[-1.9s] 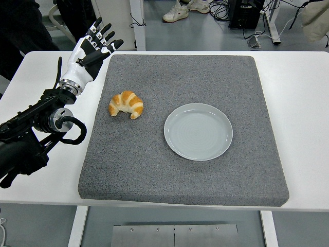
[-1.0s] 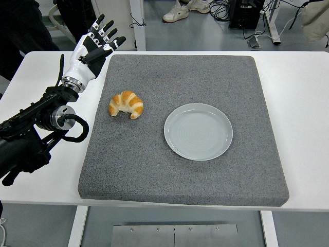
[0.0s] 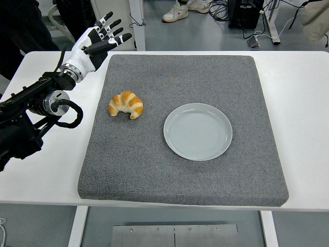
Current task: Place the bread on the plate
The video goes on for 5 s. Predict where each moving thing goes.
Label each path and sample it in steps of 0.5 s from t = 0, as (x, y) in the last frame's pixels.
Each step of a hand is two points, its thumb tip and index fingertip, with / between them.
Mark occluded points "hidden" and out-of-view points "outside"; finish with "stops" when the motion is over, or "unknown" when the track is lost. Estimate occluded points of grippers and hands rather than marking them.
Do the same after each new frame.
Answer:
croissant: (126, 104) (126, 104) (126, 104) (126, 104) (126, 104) (127, 104) (127, 104) (126, 104) (124, 86) (117, 45) (164, 41)
black and white robot hand: (131, 35)/(112, 13) (128, 52)/(116, 13) (110, 88)/(117, 44) (110, 105)/(122, 59) (122, 111)/(134, 69) (131, 117)/(143, 77) (133, 117)/(145, 78) (132, 113)/(142, 94) (131, 96)/(140, 80) (124, 56)/(133, 38) (169, 53)/(182, 35)

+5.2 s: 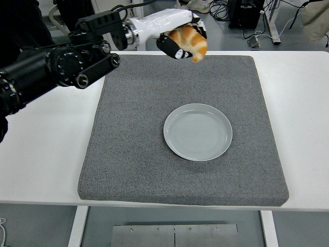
croissant: (188, 43) (208, 68) (196, 102) (192, 115) (189, 123) (189, 123) (189, 123) (190, 121) stops
black and white robot hand: (192, 55)/(206, 38) (211, 79)/(229, 64) (200, 111)/(216, 98) (196, 125)/(211, 111) (193, 133)/(207, 120) (192, 134)/(207, 120) (193, 134)/(212, 112) (194, 131)/(216, 94) (203, 106)/(212, 61) (210, 60)/(202, 15) (170, 37)/(152, 6)

